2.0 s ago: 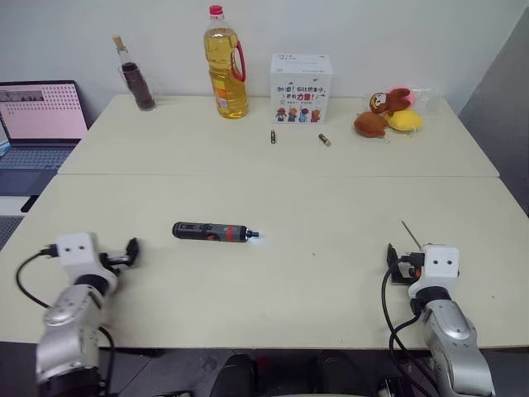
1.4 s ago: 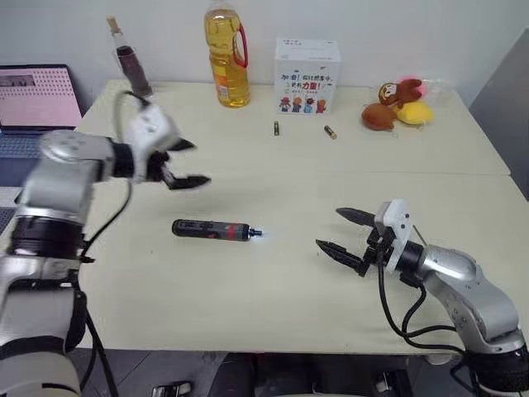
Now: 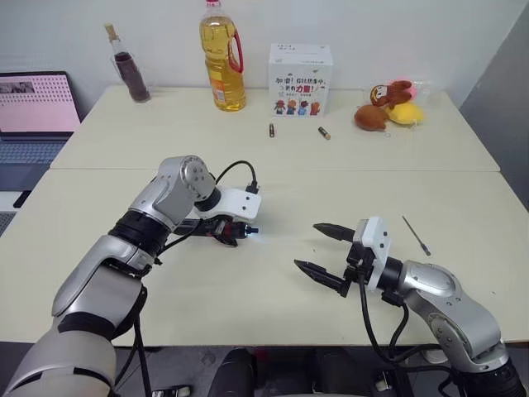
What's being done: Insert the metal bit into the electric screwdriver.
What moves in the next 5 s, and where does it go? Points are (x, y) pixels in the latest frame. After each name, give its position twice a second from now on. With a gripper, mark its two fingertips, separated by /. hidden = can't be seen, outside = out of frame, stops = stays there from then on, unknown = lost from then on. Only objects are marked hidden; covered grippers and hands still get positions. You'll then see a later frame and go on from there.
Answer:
black electric screwdriver: (216, 231) (216, 229) (249, 207) (286, 184) stops
long thin metal bit: (417, 236) (417, 236) hidden hidden hidden hidden (424, 240) (424, 240) (428, 238) (388, 173) (337, 106)
left gripper: (236, 246)/(235, 218) (238, 241)/(237, 222) (269, 204)/(262, 188) (301, 163)/(283, 155) stops
right gripper: (294, 261)/(312, 226) (298, 258)/(317, 223) (306, 233)/(330, 201) (316, 193)/(348, 168) (340, 198)/(370, 176) (375, 213)/(401, 197) (404, 229)/(424, 219) (408, 234)/(416, 229) (416, 231)/(419, 228) (381, 164)/(384, 161) (335, 95)/(337, 91)

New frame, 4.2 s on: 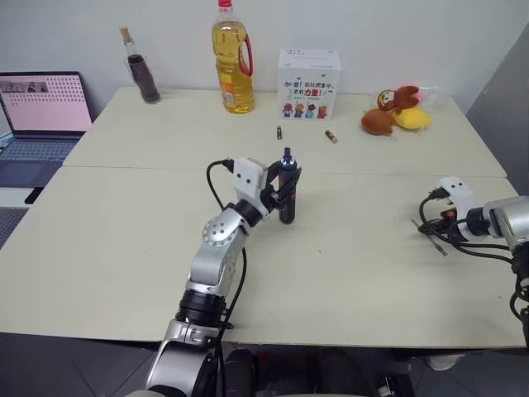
black electric screwdriver: (287, 187) (287, 186) (287, 186) (286, 186) (284, 189) (292, 200) (300, 211) (304, 218) stops
long thin metal bit: (430, 237) (360, 131) (328, 103) (307, 95) (295, 92) (302, 108) (308, 125) (314, 139) (315, 145) (315, 146) (311, 148)
left gripper: (301, 168)/(281, 160) (302, 167)/(282, 159) (301, 167)/(283, 159) (301, 167)/(283, 159) (299, 172)/(279, 162) (307, 186)/(290, 173) (316, 200)/(300, 184) (321, 208)/(306, 191) stops
right gripper: (419, 230)/(422, 227) (356, 120)/(358, 116) (327, 92)/(329, 88) (306, 84)/(308, 79) (293, 77)/(297, 74) (300, 94)/(303, 90) (307, 111)/(310, 107) (312, 124)/(316, 121) (312, 130)/(316, 126) (312, 132)/(315, 128) (308, 136)/(311, 131)

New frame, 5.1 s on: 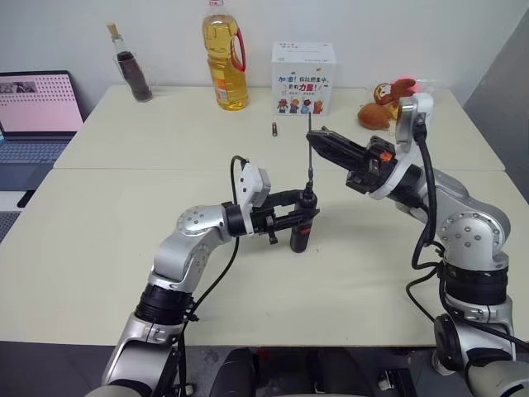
black electric screwdriver: (303, 219) (298, 227) (294, 231) (293, 233) stops
long thin metal bit: (310, 148) (299, 155) (296, 164) (299, 159) (301, 156) (300, 158) (298, 161) (297, 164) (305, 166) (303, 168) (302, 170)
left gripper: (319, 210)/(305, 193) (312, 220)/(303, 200) (310, 224)/(300, 204) (308, 226)/(299, 206) (306, 228)/(298, 207) stops
right gripper: (307, 136)/(310, 132) (294, 144)/(298, 140) (292, 154)/(295, 150) (296, 148)/(299, 144) (298, 144)/(301, 140) (297, 147)/(300, 142) (295, 150)/(298, 146) (293, 153)/(296, 149) (304, 156)/(307, 152) (302, 160)/(305, 155) (300, 163)/(303, 158)

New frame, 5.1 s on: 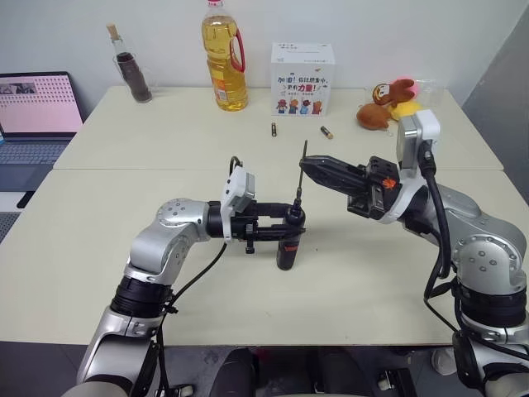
long thin metal bit: (302, 170) (303, 170) (306, 171) (300, 171) (299, 173) (302, 173) (309, 180) (313, 186) (309, 186) (306, 189) (302, 191)
left gripper: (306, 230)/(298, 208) (306, 230)/(298, 208) (306, 230)/(298, 209) (305, 231)/(297, 210) (305, 232)/(297, 211) (305, 233)/(296, 212) (302, 235)/(294, 214) (299, 237)/(292, 215) (300, 239)/(293, 217) stops
right gripper: (299, 164)/(303, 159) (300, 164)/(303, 159) (303, 170)/(306, 165) (297, 179)/(300, 175) (295, 189)/(298, 184) (296, 190)/(299, 186) (296, 195)/(299, 191) (295, 199)/(298, 194) (294, 201)/(297, 196) (295, 204)/(297, 200) (293, 204)/(296, 200)

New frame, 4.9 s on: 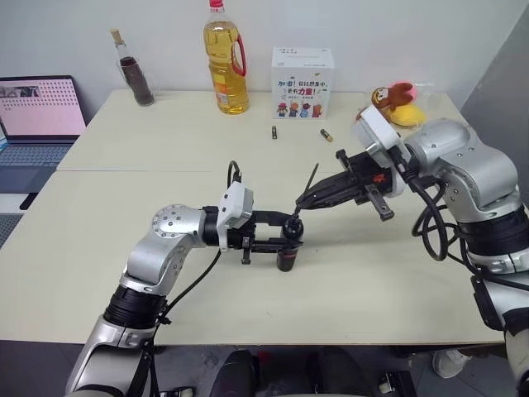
black electric screwdriver: (290, 243) (288, 241) (290, 242) (290, 242) (290, 242) (289, 242) (289, 242) (289, 242) (292, 242) (254, 205) (235, 210)
long thin metal bit: (307, 189) (282, 195) (285, 188) (288, 184) (290, 184) (294, 186) (298, 191) (298, 192) (304, 193) (277, 148) (280, 169)
left gripper: (303, 243)/(297, 220) (301, 241)/(294, 218) (304, 243)/(298, 219) (303, 242)/(297, 218) (303, 242)/(296, 218) (303, 242)/(296, 218) (303, 242)/(296, 218) (303, 242)/(296, 218) (306, 242)/(299, 218) (271, 201)/(263, 179) (256, 207)/(253, 188)
right gripper: (296, 204)/(298, 200) (283, 204)/(285, 200) (289, 203)/(291, 198) (289, 201)/(291, 197) (290, 200)/(292, 196) (292, 202)/(293, 197) (293, 206)/(294, 202) (293, 207)/(294, 203) (309, 204)/(311, 180) (321, 201)/(338, 168) (320, 214)/(343, 180)

